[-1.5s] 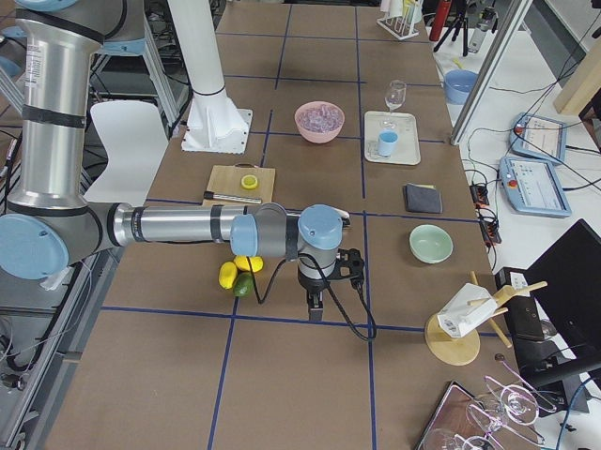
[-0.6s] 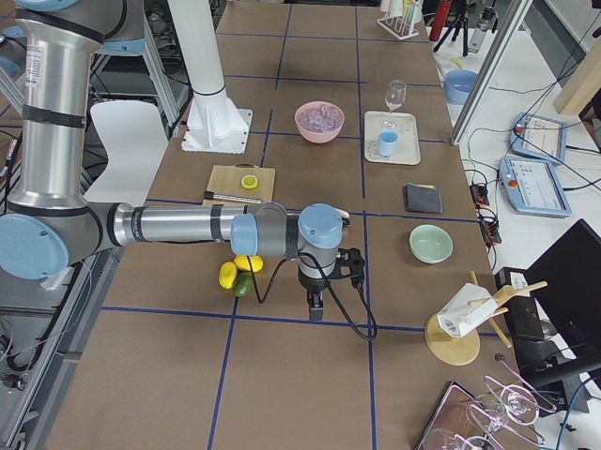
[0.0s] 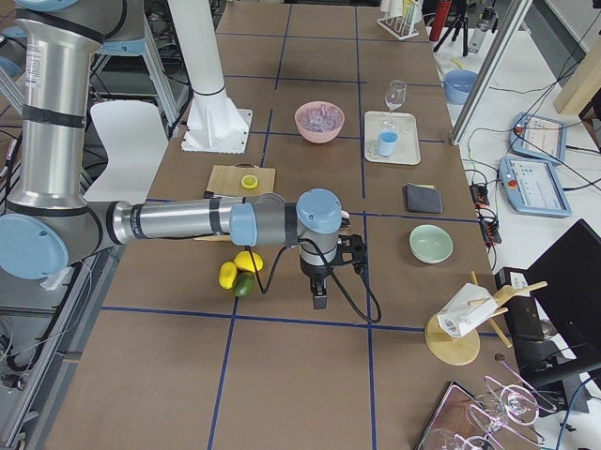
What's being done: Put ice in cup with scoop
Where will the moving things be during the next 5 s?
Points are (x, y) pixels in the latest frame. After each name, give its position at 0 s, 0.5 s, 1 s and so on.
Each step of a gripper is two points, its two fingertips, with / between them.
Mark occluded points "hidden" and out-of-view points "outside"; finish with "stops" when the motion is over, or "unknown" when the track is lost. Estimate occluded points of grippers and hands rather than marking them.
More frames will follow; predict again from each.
robot's left gripper: outside outside outside outside (363, 17)/(347, 23) (355, 51)/(336, 54) (334, 82)/(315, 81) (328, 101)/(308, 99) (329, 110)/(309, 110) stops
robot's right gripper: (315, 273)/(318, 304) (315, 261)/(319, 292) (318, 256)/(323, 288) (322, 256)/(326, 288) (322, 256)/(326, 287) (323, 254)/(328, 285) (324, 252)/(331, 283) (324, 252)/(331, 283) (324, 252)/(331, 283) (324, 250)/(331, 282) (325, 217)/(329, 246)

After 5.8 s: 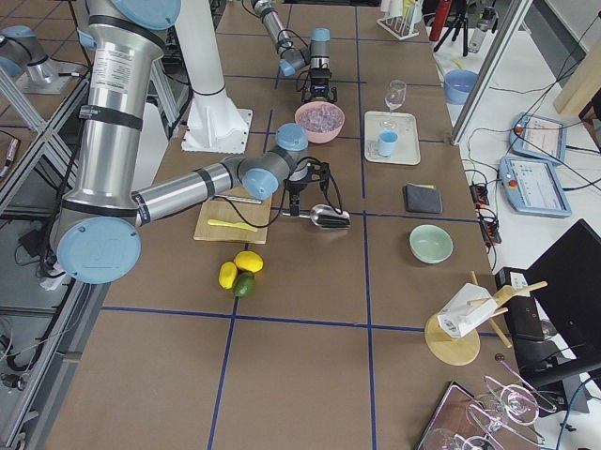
metal scoop: (323, 217) (323, 217) (323, 217) (324, 213) (326, 199) (328, 164) (327, 130) (319, 125) (311, 119) (306, 118) (304, 120)
robot's right gripper: (298, 192)/(297, 214) (291, 202)/(290, 222) (291, 206)/(290, 223) (291, 213)/(291, 218) (292, 200)/(292, 205) (302, 164)/(303, 168) (303, 138)/(306, 141) (297, 126)/(301, 129) (291, 121)/(296, 123) (283, 114)/(287, 116) (283, 116)/(287, 118)

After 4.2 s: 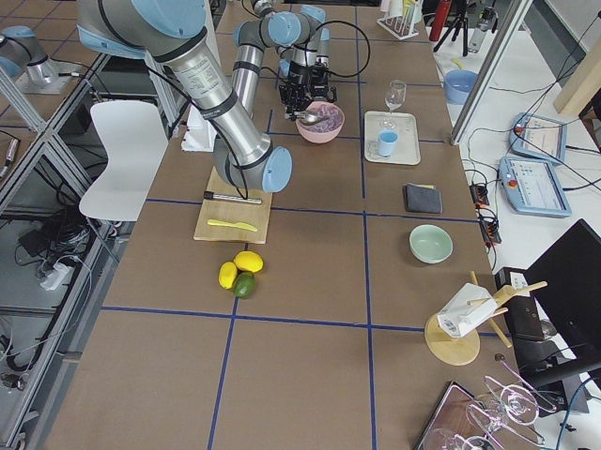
metal scoop: (308, 117) (306, 119) (303, 121) (305, 121) (312, 119) (314, 122) (314, 121) (317, 116) (328, 105) (350, 102) (368, 103)
clear ice cube: hidden hidden hidden hidden hidden (274, 119) (265, 117) (259, 115) (259, 115) hidden hidden
robot's right gripper: (288, 119)/(292, 121) (282, 113)/(287, 116) (283, 117)/(287, 120) (284, 121)/(288, 123) (290, 125)/(294, 127) (292, 132)/(296, 134) (290, 135)/(294, 138) (292, 133)/(297, 136) (300, 121)/(303, 125) (313, 112)/(315, 115) (338, 103)/(339, 107)

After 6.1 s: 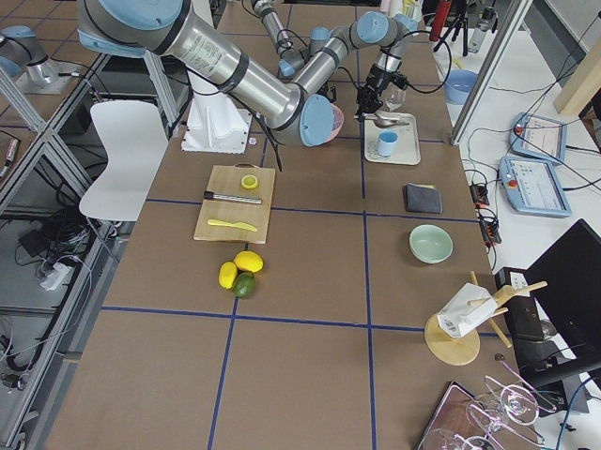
metal scoop: (387, 120) (378, 125) (368, 129) (365, 131) (367, 129) (370, 127) (373, 124) (361, 140) (350, 164) (341, 193) (334, 200)
robot's right gripper: (356, 119)/(359, 122) (342, 123)/(345, 126) (336, 129)/(339, 132) (338, 128)/(342, 130) (342, 128)/(345, 130) (343, 127)/(346, 129) (343, 122)/(346, 125) (331, 139)/(334, 142) (313, 165)/(314, 169) (305, 193)/(305, 197) (292, 202)/(292, 207)

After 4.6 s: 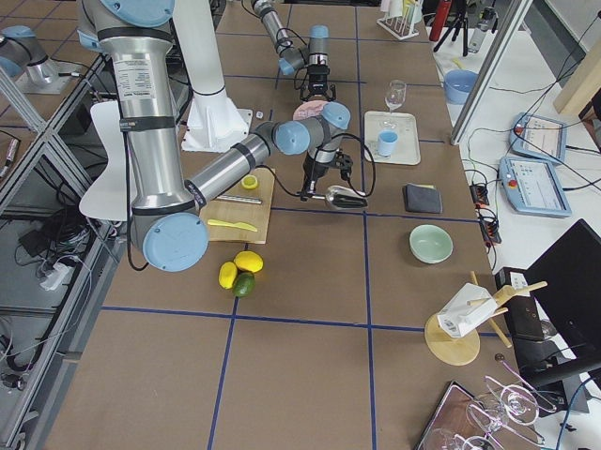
metal scoop: (340, 198) (333, 201) (325, 203) (318, 206) (317, 206) (317, 206) (317, 206) hidden hidden (317, 206) (317, 206)
robot's left gripper: (328, 111)/(308, 111) (328, 111)/(308, 111) (327, 111)/(307, 111) (327, 111)/(307, 111) (327, 111)/(307, 111) (333, 107)/(313, 107) (358, 83)/(340, 87) (382, 50)/(365, 59) (382, 22)/(369, 32) outside/(358, 9) outside
robot's right gripper: (303, 195)/(303, 200) (290, 202)/(289, 206) (283, 203)/(283, 207) (283, 202)/(283, 207) (289, 191)/(288, 207) (320, 189)/(321, 209) (341, 209)/(347, 230) (355, 249)/(365, 274) (354, 285)/(364, 316) (348, 295)/(355, 327) (346, 297)/(354, 329)

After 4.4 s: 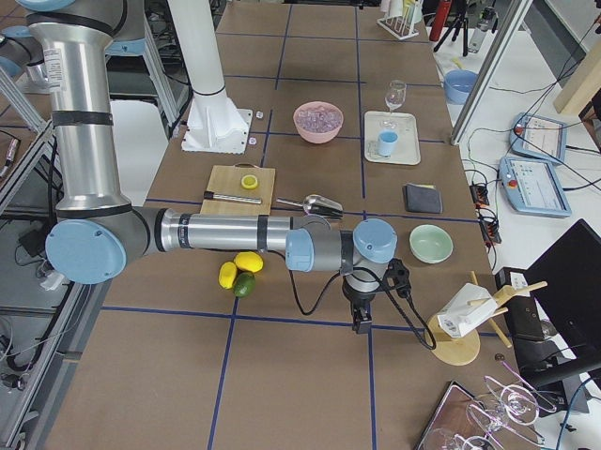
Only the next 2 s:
robot's left gripper: (368, 0)/(360, 10) outside outside outside outside

